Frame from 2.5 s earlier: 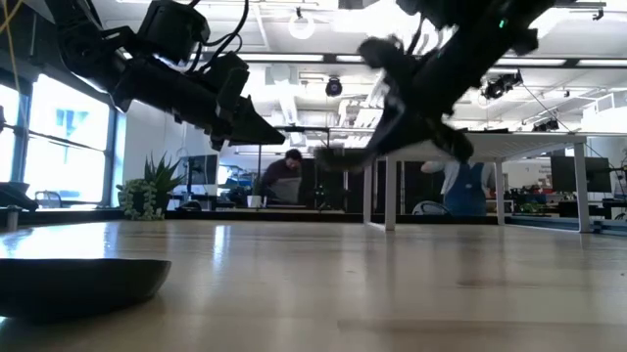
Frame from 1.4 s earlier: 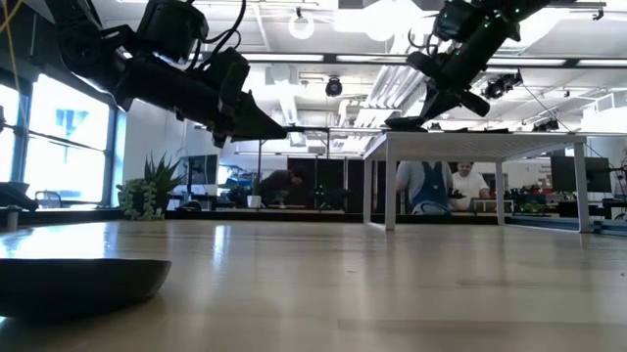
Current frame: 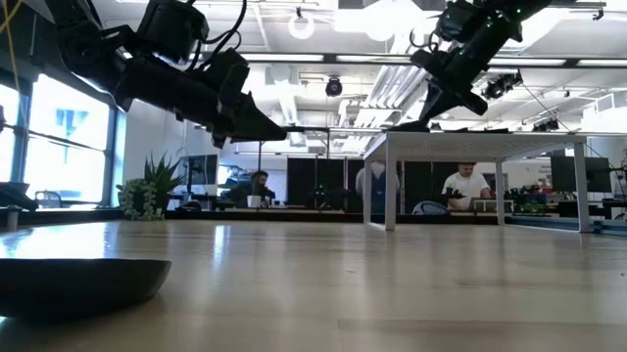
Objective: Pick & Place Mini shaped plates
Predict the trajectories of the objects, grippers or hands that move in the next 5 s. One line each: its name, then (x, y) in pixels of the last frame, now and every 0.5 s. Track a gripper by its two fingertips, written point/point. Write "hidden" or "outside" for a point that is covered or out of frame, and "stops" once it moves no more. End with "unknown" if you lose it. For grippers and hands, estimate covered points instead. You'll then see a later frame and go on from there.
small black shaped plate: (74, 287) (74, 287) (74, 287) (74, 287) (74, 287) (74, 287) (72, 277) (170, 231) (354, 217) (408, 228) (406, 228)
robot's left gripper: (284, 135)/(284, 135) (286, 133)/(287, 133) (283, 144)/(283, 144) (207, 131)/(205, 128) (79, 189)/(69, 154) (37, 255)/(54, 224) (48, 258)/(54, 249) (140, 218)/(140, 218) (369, 162)/(369, 162) (388, 192)/(388, 191) (384, 161)/(385, 161)
robot's right gripper: (419, 120)/(419, 120) (414, 112)/(422, 118) (417, 83)/(418, 84) (419, 66)/(419, 67) (436, 40)/(436, 40) (451, 24)/(451, 24) (455, 20)/(455, 20) (455, 20)/(455, 20) outside outside (477, 22)/(477, 22)

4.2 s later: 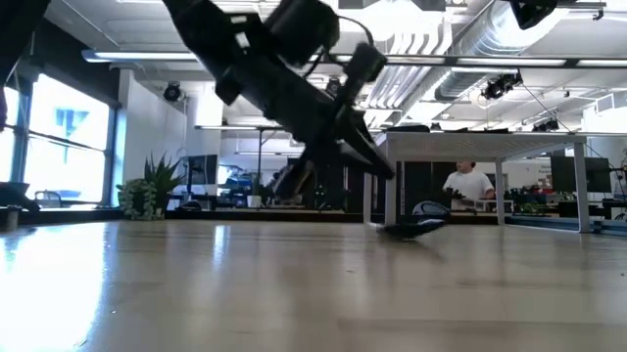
robot's left gripper: (387, 175)/(387, 175) (381, 194)/(383, 191) (369, 141)/(369, 141) (295, 136)/(295, 136) (281, 152)/(281, 152) (281, 153)/(281, 153) (281, 153)/(281, 153) stops
robot's right gripper: outside outside (458, 56)/(458, 56) (394, 126)/(393, 127) (387, 213)/(382, 211) (386, 223)/(382, 223) (388, 222)/(383, 221) (379, 202)/(372, 201) (386, 226)/(378, 225) (382, 227)/(381, 227) (395, 231)/(387, 230)

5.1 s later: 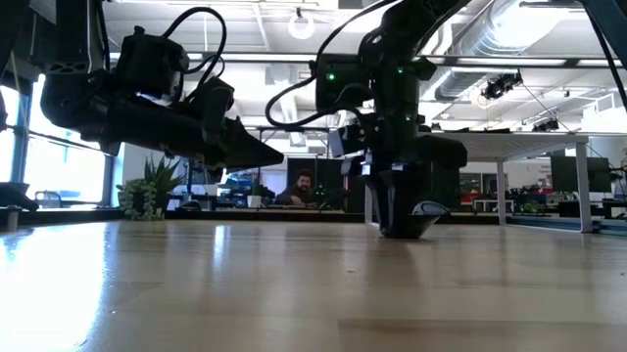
small black shaped plate: (409, 227) (413, 226) (400, 140) (417, 60) (451, 101) (447, 128) stops
robot's left gripper: (280, 158)/(280, 158) (280, 158)/(281, 158) (280, 158)/(280, 158) (279, 162)/(279, 162) (288, 156)/(288, 156) (288, 159)/(288, 159) (288, 159)/(288, 159) (284, 154)/(284, 154) (262, 113)/(262, 113) (243, 107)/(243, 107) (217, 116)/(217, 116)
robot's right gripper: (395, 231)/(387, 229) (390, 229)/(390, 229) (377, 172)/(377, 172) (414, 61)/(414, 61) (456, 108)/(457, 108) (450, 131)/(450, 131) (448, 130)/(453, 130) (429, 102)/(430, 102) (416, 55)/(416, 55) (458, 65)/(458, 65) (490, 72)/(490, 72)

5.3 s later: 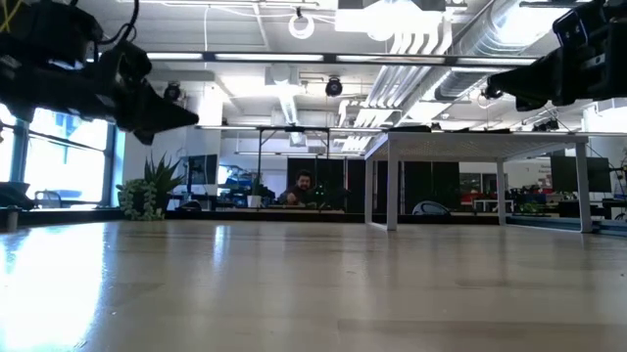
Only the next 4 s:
robot's left gripper: (197, 122)/(197, 122) (175, 105)/(175, 105) stops
robot's right gripper: (489, 80)/(489, 80) (483, 96)/(483, 96) (477, 100)/(477, 100) (478, 106)/(478, 106) stops

